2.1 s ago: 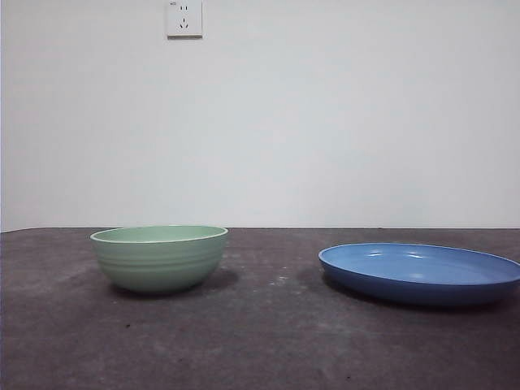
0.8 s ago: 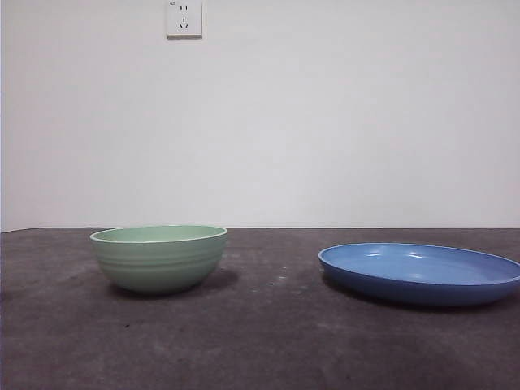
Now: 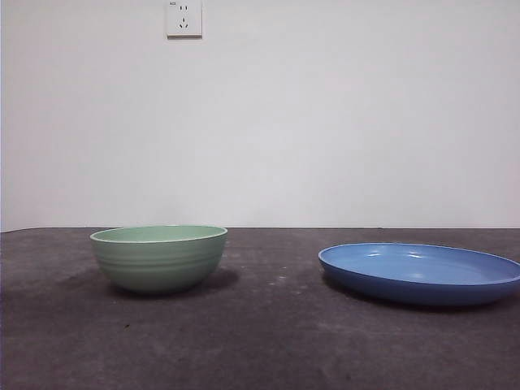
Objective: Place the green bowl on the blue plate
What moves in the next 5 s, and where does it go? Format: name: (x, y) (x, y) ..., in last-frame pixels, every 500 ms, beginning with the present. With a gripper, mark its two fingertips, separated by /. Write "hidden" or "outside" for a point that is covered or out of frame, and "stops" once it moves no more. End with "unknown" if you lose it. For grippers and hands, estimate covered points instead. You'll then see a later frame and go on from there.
green bowl: (159, 259) (159, 259) (159, 259) (159, 259) (159, 259) (159, 259) (160, 259) (164, 255) (200, 214) (276, 165) (348, 160)
left gripper: outside outside outside (23, 75)/(71, 33) (68, 147)/(123, 127) (87, 222)/(141, 212) (99, 252)/(134, 246) (114, 246)/(123, 244) (147, 208)/(156, 205) (220, 166)/(228, 162) (290, 168)/(298, 164)

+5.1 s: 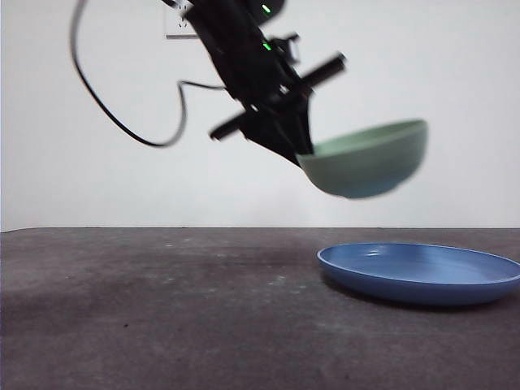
green bowl: (363, 159) (403, 222) (410, 245) (417, 253) stops
left gripper: (304, 169)/(312, 164) (343, 226)/(351, 222) (348, 247)/(357, 243) (341, 244)/(370, 235) (309, 163)/(347, 149) (280, 74)/(317, 54) outside outside outside outside outside

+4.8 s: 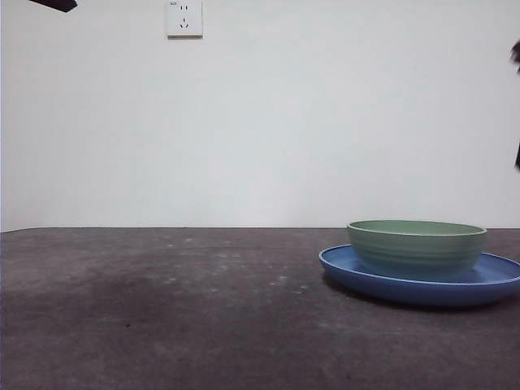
green bowl: (417, 253) (417, 253) (412, 247) (365, 194) (277, 202) (251, 254) stops
blue plate: (422, 275) (422, 275) (418, 270) (371, 216) (277, 221) (253, 273) stops
right gripper: (517, 168)/(518, 188) (484, 265)/(518, 283) (496, 270)/(503, 275) (447, 210)/(453, 216) (357, 219)/(363, 223) (335, 266)/(342, 270) (325, 241)/(365, 261) (388, 78)/(431, 105) outside outside outside

